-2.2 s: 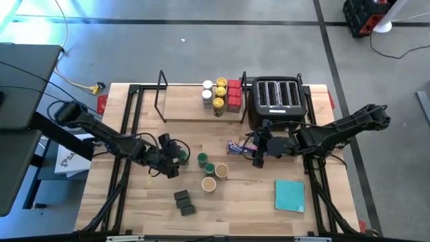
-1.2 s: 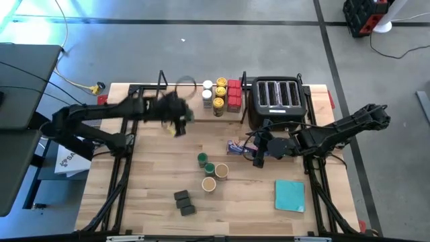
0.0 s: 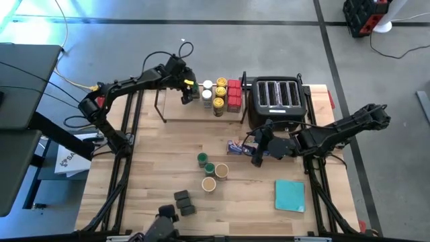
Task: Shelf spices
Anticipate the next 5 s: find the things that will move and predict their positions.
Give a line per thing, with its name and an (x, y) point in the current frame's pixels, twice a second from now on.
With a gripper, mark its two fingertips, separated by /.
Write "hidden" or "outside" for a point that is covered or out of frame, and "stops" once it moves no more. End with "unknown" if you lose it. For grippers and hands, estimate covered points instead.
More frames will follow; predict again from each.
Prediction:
green-lidded spice jar: (203, 160) (203, 160) (203, 160) (203, 160) (203, 160) (203, 160) (203, 160) (204, 161) (202, 148) (198, 126) (196, 111)
robot's left gripper: (194, 83)/(196, 91) (196, 81)/(198, 91) (196, 76)/(198, 86) (186, 114)/(188, 124) (189, 144)/(190, 154) (195, 151)/(195, 163) (200, 152)/(200, 165) (207, 154)/(207, 167) (207, 156)/(207, 165) (198, 121)/(200, 130) (198, 101)/(200, 109)

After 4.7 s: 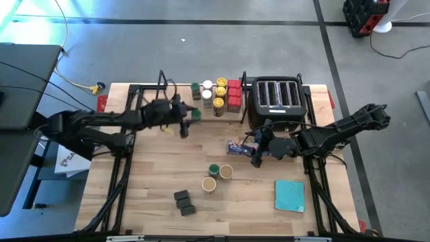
green-lidded spice jar: (196, 117) (196, 107) (196, 106) (196, 104) (196, 104) (196, 102) (196, 100) stops
robot's left gripper: (198, 109)/(200, 118) (197, 99)/(200, 107) (196, 95)/(199, 105) (193, 96)/(196, 106) (198, 112)/(198, 112) (200, 105)/(200, 105) (196, 113)/(196, 113) (194, 106)/(194, 106) (197, 105)/(197, 105) (199, 117)/(199, 117) (208, 160)/(208, 160)

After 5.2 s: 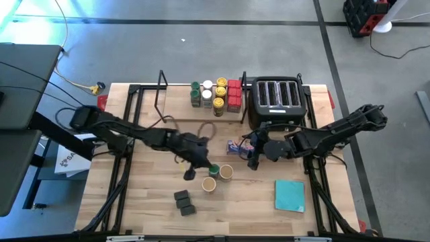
green-lidded spice jar: (214, 171) (214, 169) (212, 163) (212, 161) (212, 161) (212, 161) (211, 161) (205, 157) (198, 154) stops
robot's left gripper: (213, 167)/(213, 167) (214, 163)/(214, 163) (209, 151)/(209, 151) (208, 149)/(207, 153) (200, 151)/(199, 157) (196, 136)/(198, 141) (189, 139)/(191, 144) (182, 143)/(184, 148) (188, 144)/(189, 153) (188, 142)/(186, 151) (190, 141)/(185, 150)
robot's right gripper: (237, 148)/(241, 137) (238, 148)/(242, 138) (238, 149)/(242, 138) (239, 149)/(243, 138) (222, 148)/(223, 137) (214, 153)/(217, 144) (209, 157)/(211, 148) (198, 151)/(200, 141) (221, 145)/(223, 134) (232, 139)/(234, 129) (231, 141)/(233, 130)

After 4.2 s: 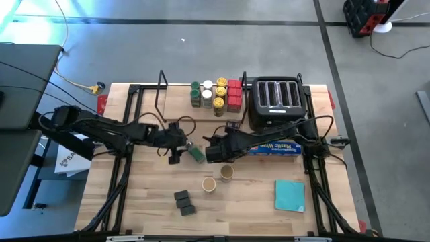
green-lidded spice jar: (196, 153) (196, 154) (196, 155) (196, 156) (193, 159) (192, 161) (193, 161) hidden hidden hidden hidden
robot's left gripper: (188, 140)/(188, 150) (192, 141)/(189, 151) (192, 142)/(187, 151) (189, 146)/(186, 153) (184, 146)/(184, 146) (175, 139)/(175, 139) (176, 154)/(176, 154) (176, 158)/(176, 158) stops
robot's right gripper: (228, 141)/(229, 131) (231, 140)/(233, 129) (230, 143)/(232, 132) (230, 144)/(232, 133) (237, 139)/(241, 129) (201, 155)/(202, 144) (193, 156)/(195, 145) (196, 166)/(198, 154) (202, 155)/(202, 142) (208, 156)/(204, 145) (206, 155)/(203, 147)

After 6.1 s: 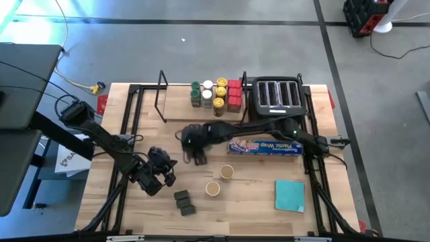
green-lidded spice jar: hidden hidden (189, 153) (192, 153) (192, 154) (192, 154) (192, 154) (193, 155) (193, 155) (195, 149) (196, 128)
robot's left gripper: (177, 162)/(177, 162) (172, 167)/(172, 167) (171, 166)/(172, 166) (171, 166)/(171, 166) (171, 162)/(173, 167) (175, 153)/(177, 165) (180, 146)/(181, 158) (184, 148)/(184, 160) (188, 151)/(188, 161) (192, 151)/(192, 160) (185, 115)/(187, 124)
robot's right gripper: (191, 152)/(190, 144) (178, 163)/(177, 155) (182, 155)/(182, 146) (185, 152)/(185, 140) (221, 144)/(223, 130) (235, 150)/(239, 135) (236, 148)/(242, 134) (236, 148)/(242, 135) (236, 148)/(242, 135) (237, 151)/(243, 137) (234, 153)/(241, 139)

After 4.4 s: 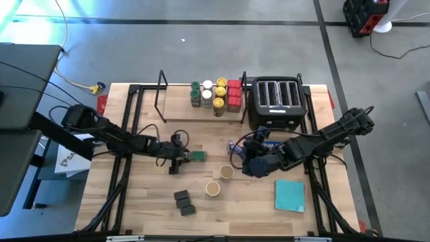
green-lidded spice jar: (195, 157) (196, 128) hidden hidden hidden (193, 107) (192, 107) (192, 108) (192, 107) stops
robot's left gripper: (190, 153)/(190, 161) (188, 124)/(189, 133) (187, 105)/(188, 113) (188, 104)/(188, 114) (190, 99)/(189, 109) (183, 96)/(183, 105) (180, 101)/(186, 108) (183, 110)/(191, 116) (186, 102)/(195, 107) (186, 101)/(195, 107) (178, 100)/(186, 105)
robot's right gripper: (237, 152)/(243, 138) (234, 152)/(241, 138) (236, 158)/(242, 143) (236, 159)/(242, 144) (236, 159)/(242, 144) (236, 159)/(242, 144) (246, 165)/(253, 150) (250, 166)/(257, 151) stops

